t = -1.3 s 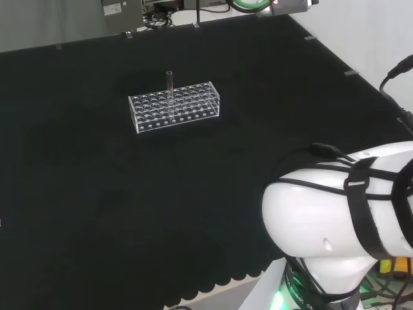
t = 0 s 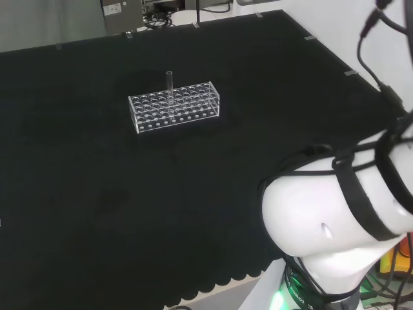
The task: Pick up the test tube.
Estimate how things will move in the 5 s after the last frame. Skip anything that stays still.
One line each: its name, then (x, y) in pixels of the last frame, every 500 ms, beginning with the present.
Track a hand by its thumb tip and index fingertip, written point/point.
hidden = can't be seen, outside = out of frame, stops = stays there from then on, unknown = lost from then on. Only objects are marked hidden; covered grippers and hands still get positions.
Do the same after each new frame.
white robot hand: outside outside (161, 17)/(156, 13) (159, 34)/(156, 26) (159, 54)/(158, 46) (164, 70)/(165, 62) (163, 79)/(166, 70) (163, 87)/(168, 75) (162, 89)/(167, 77) (161, 91)/(167, 78) (160, 93)/(165, 80)

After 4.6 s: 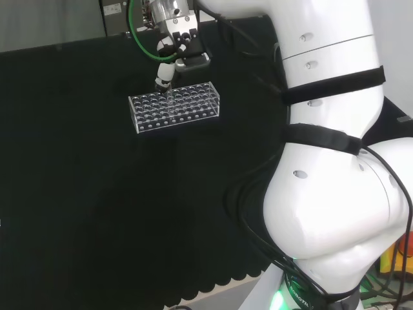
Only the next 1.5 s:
white robot hand: (161, 92)/(166, 79) (159, 93)/(165, 80) (158, 91)/(163, 78) (155, 82)/(162, 72)

